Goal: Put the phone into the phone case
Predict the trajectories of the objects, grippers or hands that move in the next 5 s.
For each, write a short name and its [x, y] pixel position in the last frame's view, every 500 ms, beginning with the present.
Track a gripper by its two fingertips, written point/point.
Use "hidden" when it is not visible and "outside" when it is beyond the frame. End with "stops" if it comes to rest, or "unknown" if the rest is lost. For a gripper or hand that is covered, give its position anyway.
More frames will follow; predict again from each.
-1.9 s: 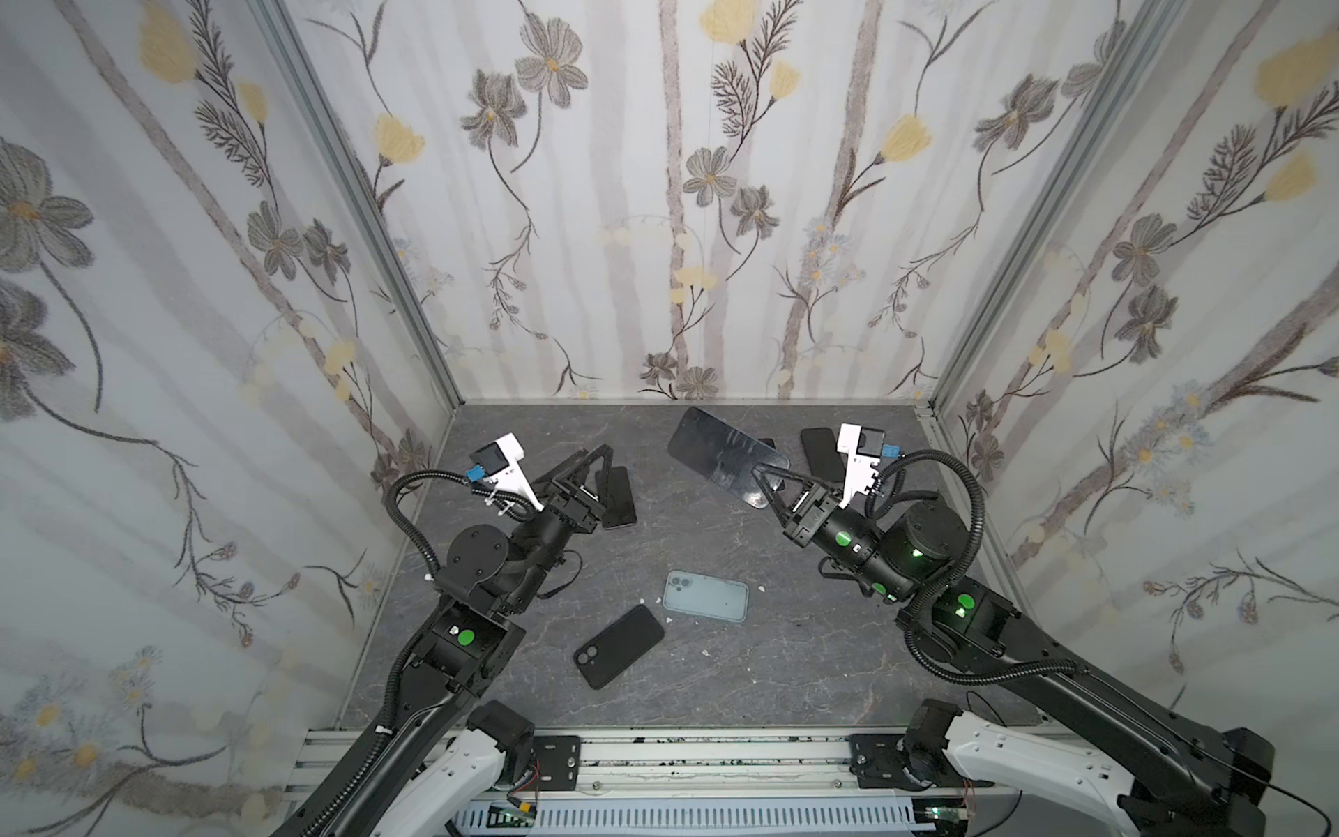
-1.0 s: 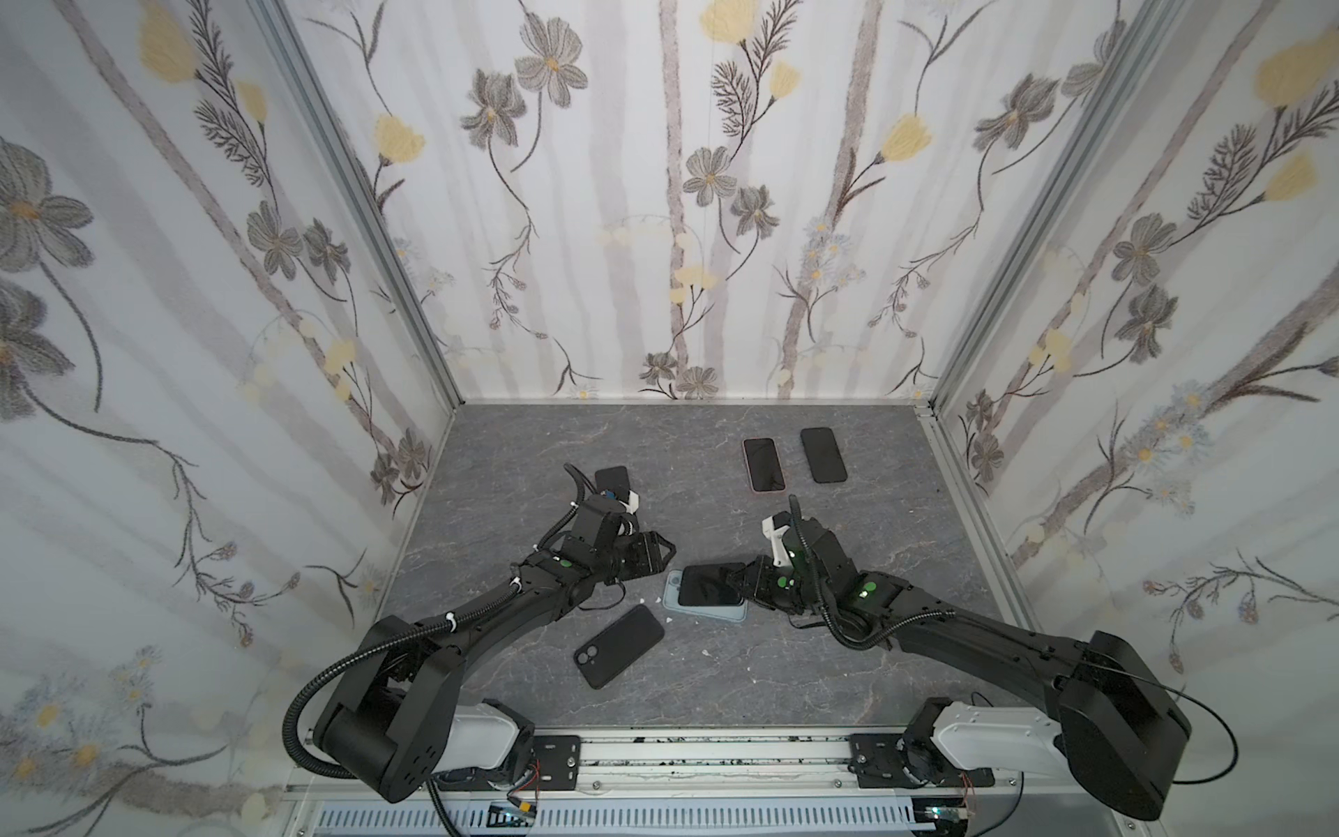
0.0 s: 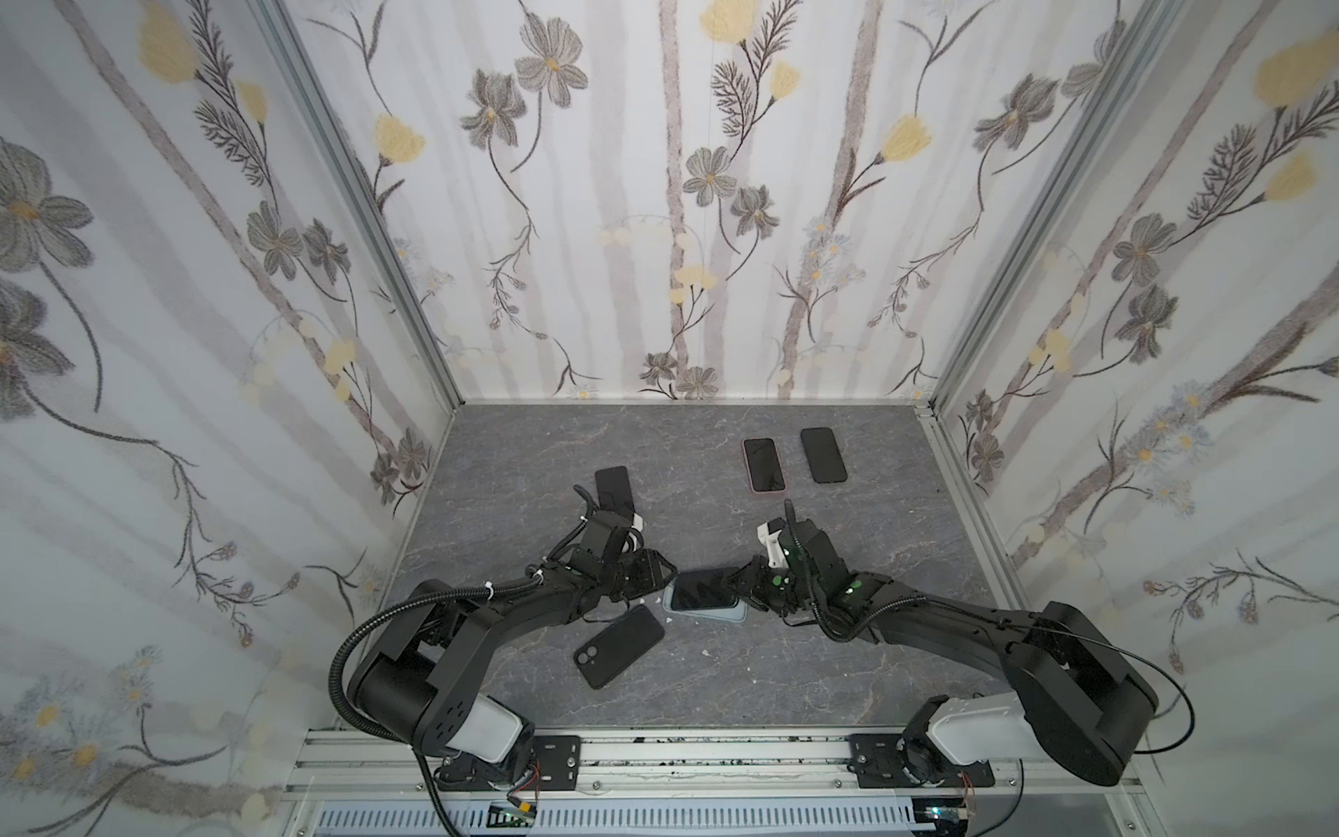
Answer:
robot's left gripper: [658, 577]/[675, 571] [665, 588]/[678, 583] [665, 586]/[679, 581] [665, 588]/[679, 584] [669, 593]/[682, 589] [673, 593]/[684, 590] [672, 592]/[683, 590] [672, 597]/[683, 595] [671, 598]/[684, 596] [668, 603]/[679, 601] [668, 608]/[678, 606]
robot's right gripper: [723, 584]/[725, 585] [722, 588]/[724, 590] [724, 591]/[727, 593] [733, 594]/[748, 604] [759, 604]/[773, 611] [759, 613]/[764, 616] [751, 612]/[752, 613] [750, 613]/[751, 614] [759, 612]/[765, 615] [755, 620]/[758, 622] [753, 623]/[754, 623]

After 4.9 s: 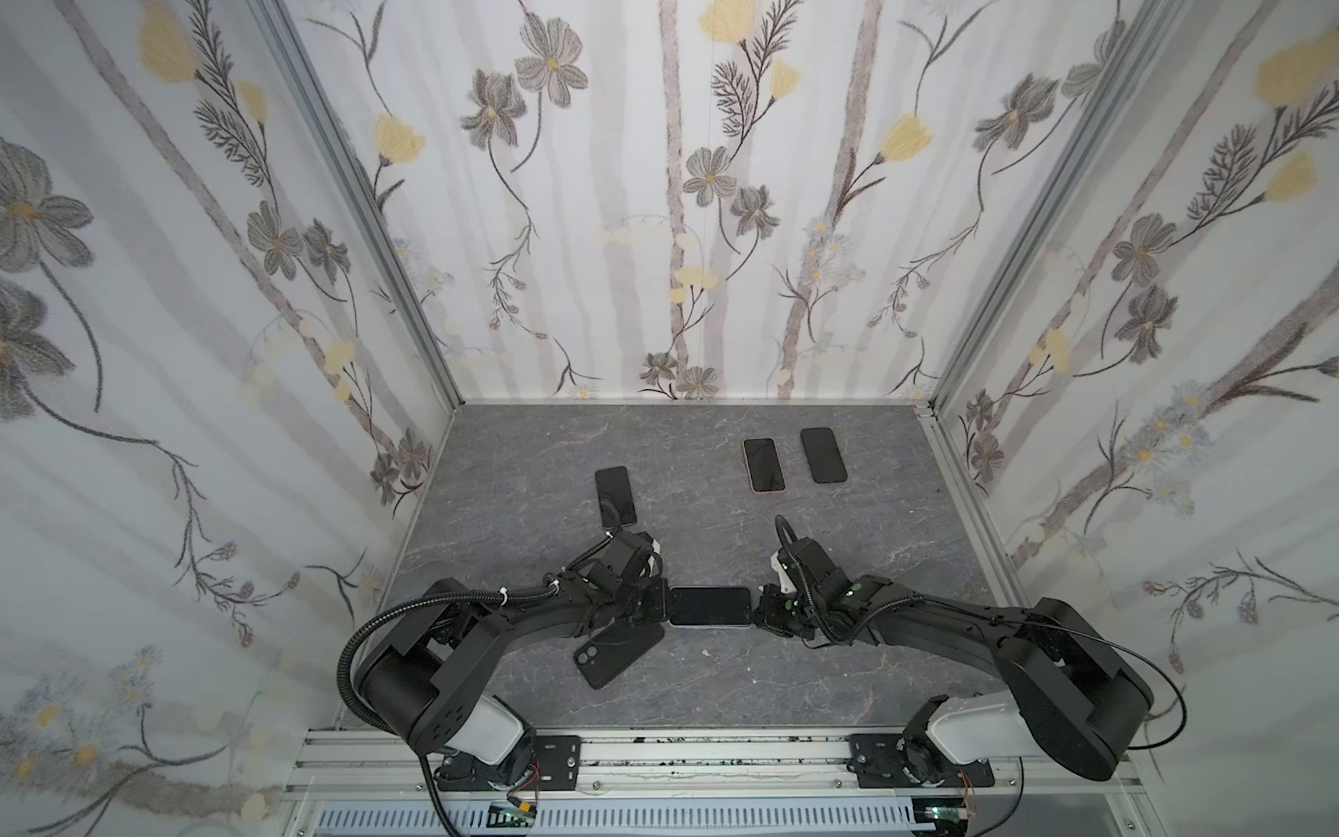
robot's left gripper: [668, 608]/[678, 606] [669, 605]/[678, 604] [668, 581]/[679, 579] [664, 583]/[675, 582] [664, 595]/[674, 593] [668, 595]/[677, 594] [670, 558]/[680, 557] [630, 524]/[652, 529] [624, 561]/[657, 581] stops
robot's right gripper: [752, 621]/[753, 621] [753, 625]/[755, 625] [750, 585]/[757, 586] [751, 589]/[753, 590] [751, 598]/[752, 598] [750, 601]/[751, 601] [727, 556]/[731, 556] [725, 532]/[753, 517] [716, 596]/[741, 543] [724, 620]/[734, 566] [718, 629]/[725, 577]

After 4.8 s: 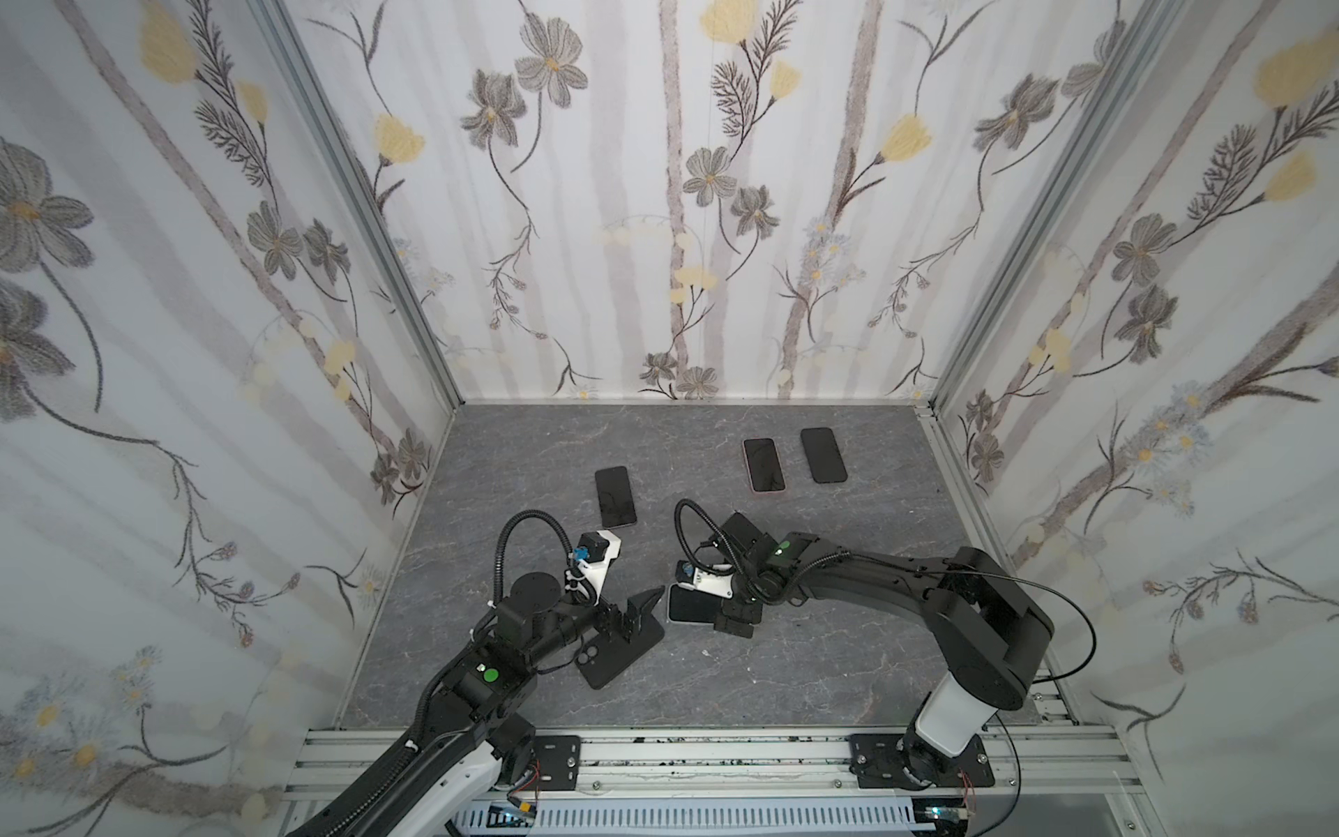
black smartphone: [709, 605] [712, 601] [714, 597] [718, 590] [721, 559] [708, 519] [706, 484] [710, 471] stops
light blue phone case: [709, 605] [712, 601] [714, 597] [718, 590] [721, 559] [708, 519] [706, 484] [710, 471] stops
robot's left gripper: [620, 555]/[662, 588] [618, 555]/[660, 586] [618, 555]/[661, 586] [618, 555]/[661, 586] [617, 554]/[660, 585] [616, 554]/[660, 584] [615, 553]/[658, 582] [614, 552]/[658, 582] [610, 546]/[647, 563] [625, 613]/[658, 604] [634, 627]/[666, 615]
robot's right gripper: [719, 625]/[727, 573] [718, 633]/[726, 584] [718, 624]/[727, 583] [726, 610]/[740, 575] [722, 583]/[745, 556] [699, 534]/[729, 521] [695, 491]/[727, 488] [694, 477]/[732, 477] [692, 448]/[736, 448] [728, 492]/[773, 494] [739, 532]/[781, 535]

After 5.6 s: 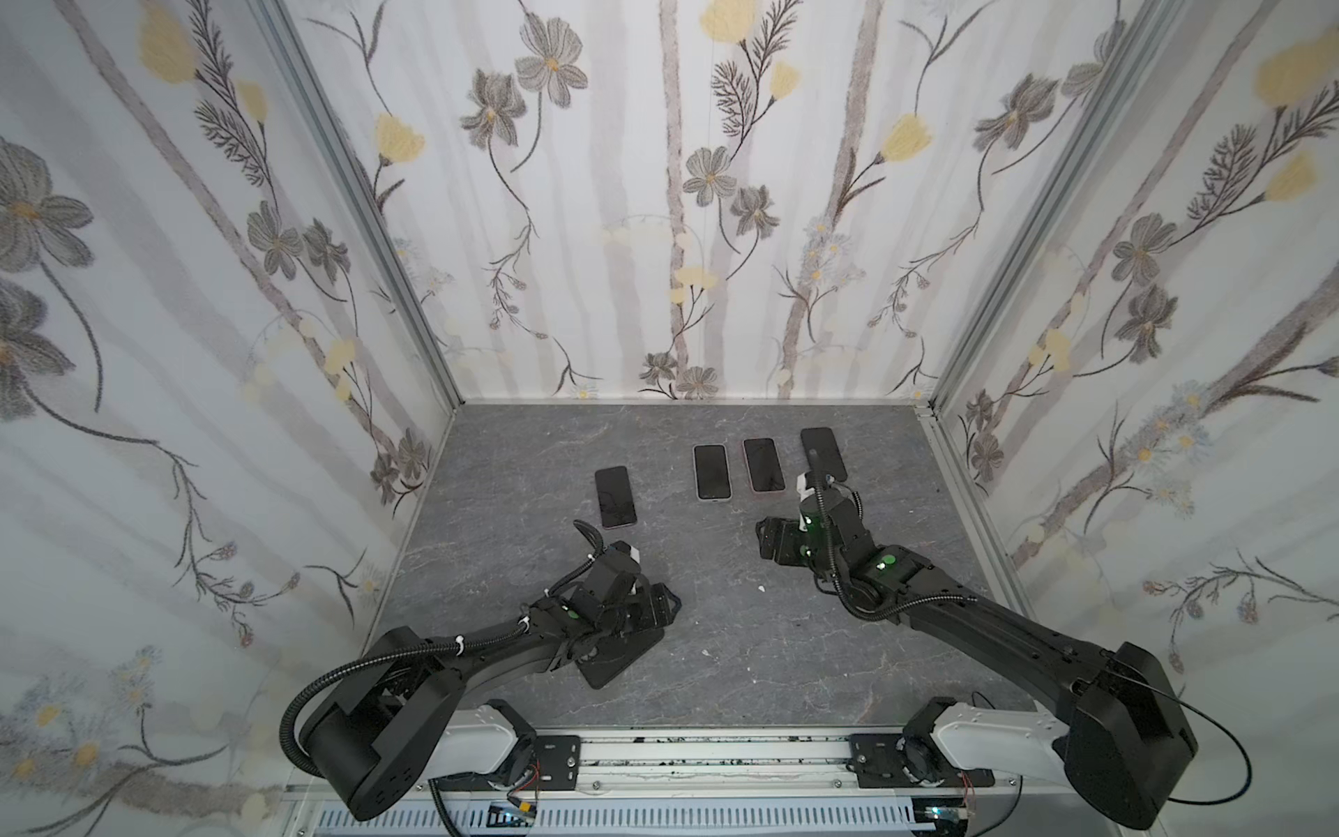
black phone case: [619, 647] [643, 631] [673, 598] [686, 586] stops
robot's left gripper: [646, 614]/[678, 604] [675, 604]/[708, 597] [716, 587]/[748, 583] [726, 578]/[759, 573] [727, 568]/[760, 558] [725, 562]/[758, 551] [712, 516]/[749, 505] [605, 459]/[650, 448] [592, 477]/[633, 471] [594, 488]/[632, 483] [597, 487]/[625, 482]
robot's right gripper: [757, 526]/[800, 530] [778, 519]/[822, 523] [796, 518]/[842, 524] [805, 520]/[852, 526] [810, 521]/[857, 527] [812, 522]/[860, 529] [813, 520]/[860, 527] [799, 524]/[846, 528] stops

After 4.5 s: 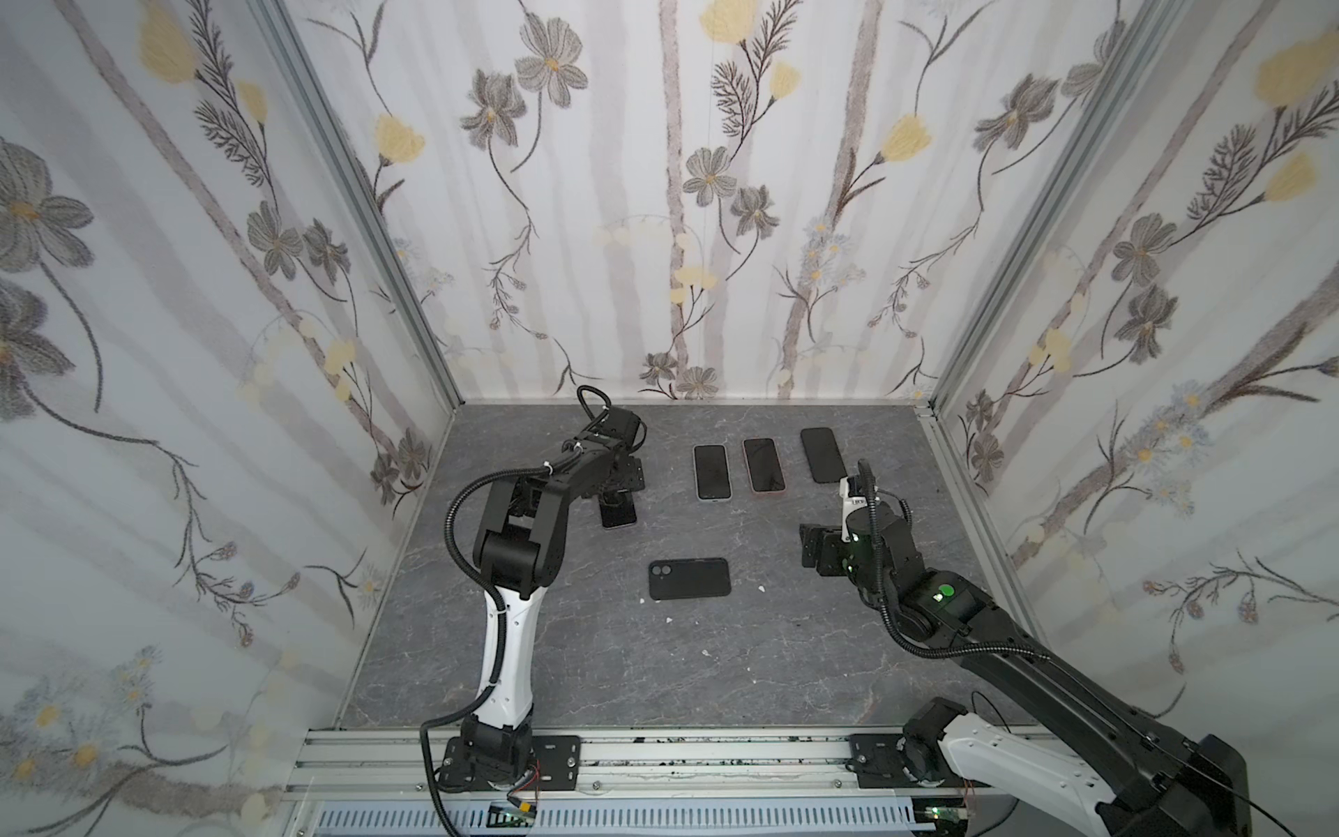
black smartphone with purple edge: [615, 496] [612, 496] [602, 500] [596, 503] stops
robot's left gripper: [594, 489]/[631, 483] [596, 487]/[625, 482] [586, 487]/[615, 481] [578, 489]/[608, 486] [577, 498]/[609, 492] [572, 506]/[609, 496] [575, 508]/[607, 500] stops
robot's right gripper: [802, 527]/[851, 526] [806, 530]/[856, 529] [810, 532]/[859, 531] [804, 537]/[851, 536] [805, 536]/[852, 536] [801, 537]/[848, 537] [800, 535]/[847, 535] [796, 535]/[843, 534] [796, 535]/[843, 534] [773, 545]/[817, 542] [716, 554]/[756, 550]

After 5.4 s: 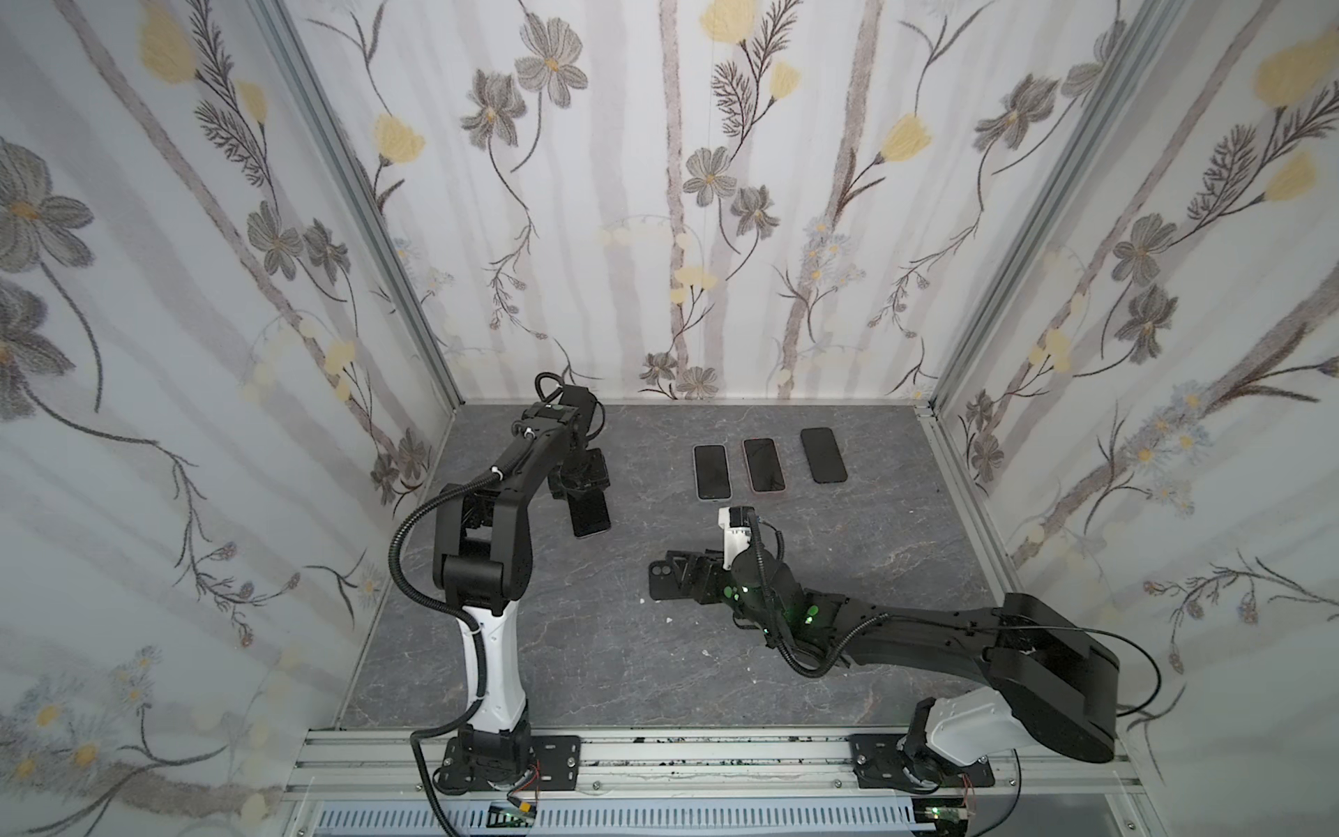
black smartphone with purple edge: [586, 504] [591, 508] [596, 508] [598, 509] [598, 511] [598, 513] [606, 501] [649, 481] [715, 488] [725, 516] [735, 544]
robot's left gripper: [574, 496]/[602, 488] [580, 497]/[608, 488] [583, 500]/[611, 490] [587, 499]/[614, 488] [585, 507]/[612, 494] [585, 503]/[611, 489] [570, 470]/[605, 450] [564, 451]/[596, 441] [642, 482]/[662, 498] [680, 517]/[686, 543] [678, 512]/[686, 544]
robot's right gripper: [667, 556]/[702, 555] [621, 542]/[642, 549] [613, 522]/[629, 533] [605, 518]/[620, 530] [595, 510]/[605, 519] [600, 512]/[601, 513] [602, 506]/[603, 507] [652, 487]/[653, 488] [740, 514]/[742, 512] [740, 547]/[741, 545] [749, 553]/[750, 550]

